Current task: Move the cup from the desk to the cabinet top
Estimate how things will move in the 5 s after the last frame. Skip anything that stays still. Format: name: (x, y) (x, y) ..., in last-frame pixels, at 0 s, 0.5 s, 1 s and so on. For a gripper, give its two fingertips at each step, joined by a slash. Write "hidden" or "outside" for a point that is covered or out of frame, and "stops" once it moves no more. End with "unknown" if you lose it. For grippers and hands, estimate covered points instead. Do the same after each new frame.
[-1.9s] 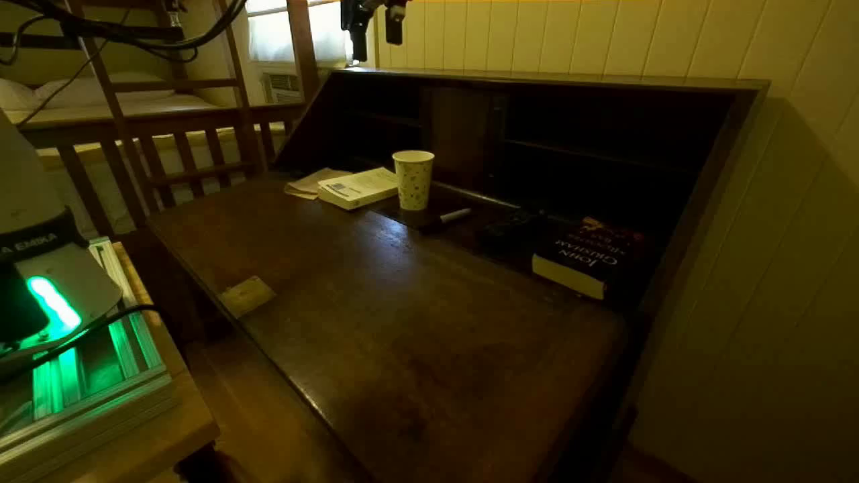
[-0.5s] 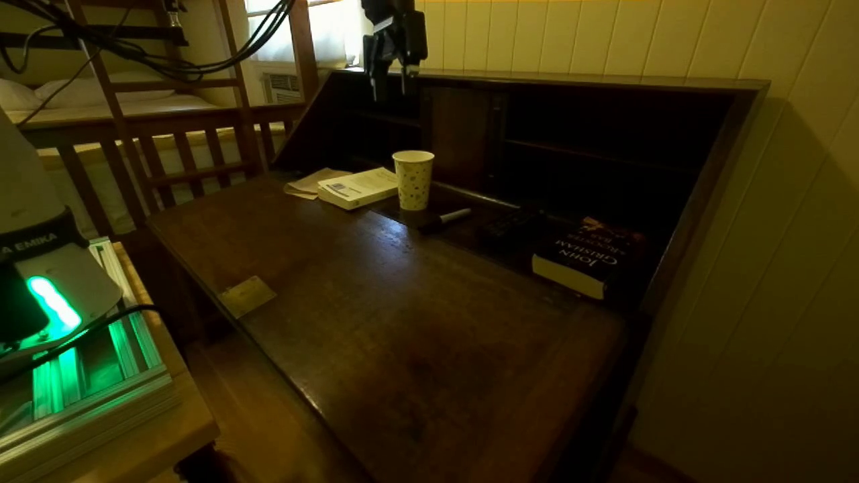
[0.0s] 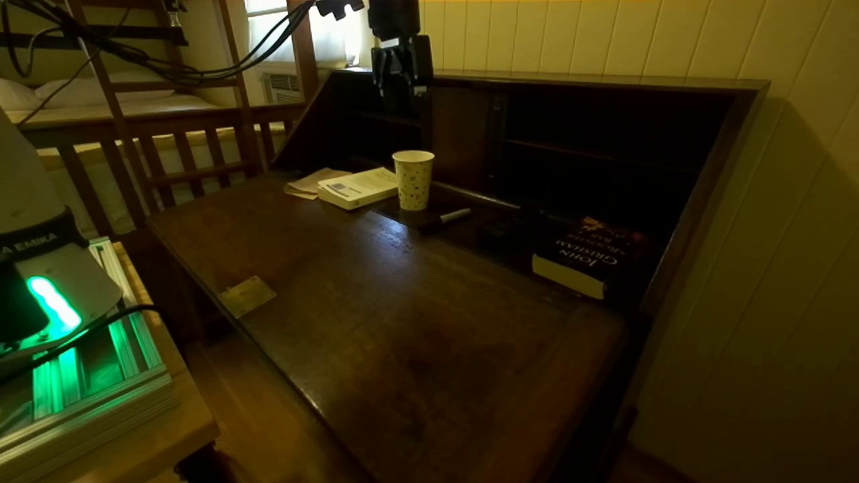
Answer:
gripper: (419, 113)/(394, 113) (419, 113)/(394, 113) (438, 107)/(413, 105) (427, 122)/(406, 113) (420, 139)/(399, 128) (427, 152)/(407, 140) (428, 158)/(407, 146) (431, 162)/(411, 149) (434, 171)/(417, 156) (426, 175)/(419, 167) (430, 164)/(429, 164)

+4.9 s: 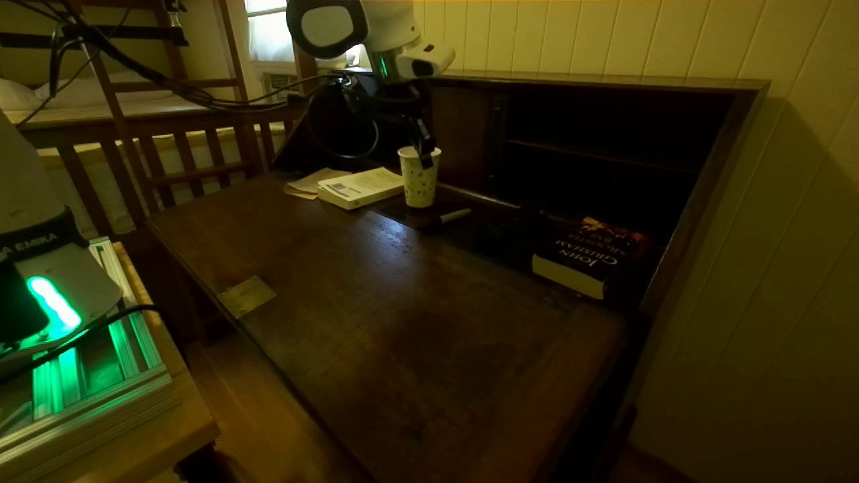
speckled paper cup: (419, 176) (434, 140) (456, 106) (484, 82) (493, 75) (498, 72) (514, 54) (534, 37) (547, 35) (559, 33) (568, 32)
gripper: (427, 167)/(427, 167) (440, 137)/(439, 137) (464, 93)/(463, 92) (502, 60)/(501, 60) (504, 58)/(503, 58) (508, 56)/(508, 56) (525, 39)/(524, 38) (544, 21)/(543, 20) (566, 19)/(565, 18) (580, 15)/(580, 15) (580, 15)/(580, 14)

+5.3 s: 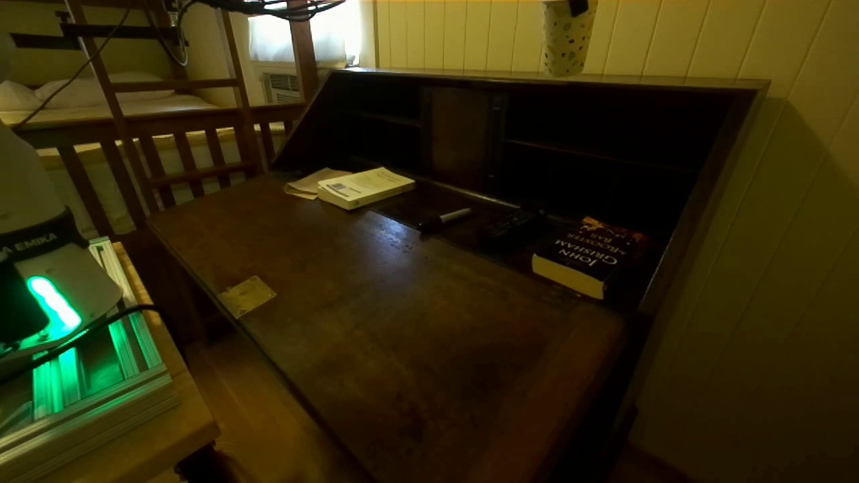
speckled paper cup: (568, 32) (565, 38) (565, 38) (559, 39) (558, 38) (554, 42) stops
gripper: (580, 15)/(580, 14) (578, 22)/(577, 21) (580, 23)/(580, 22) (575, 27)/(574, 27) (580, 26)/(579, 25) (576, 51)/(566, 47) (584, 64)/(561, 55) (601, 35)/(565, 25) (604, 14)/(567, 5) outside outside

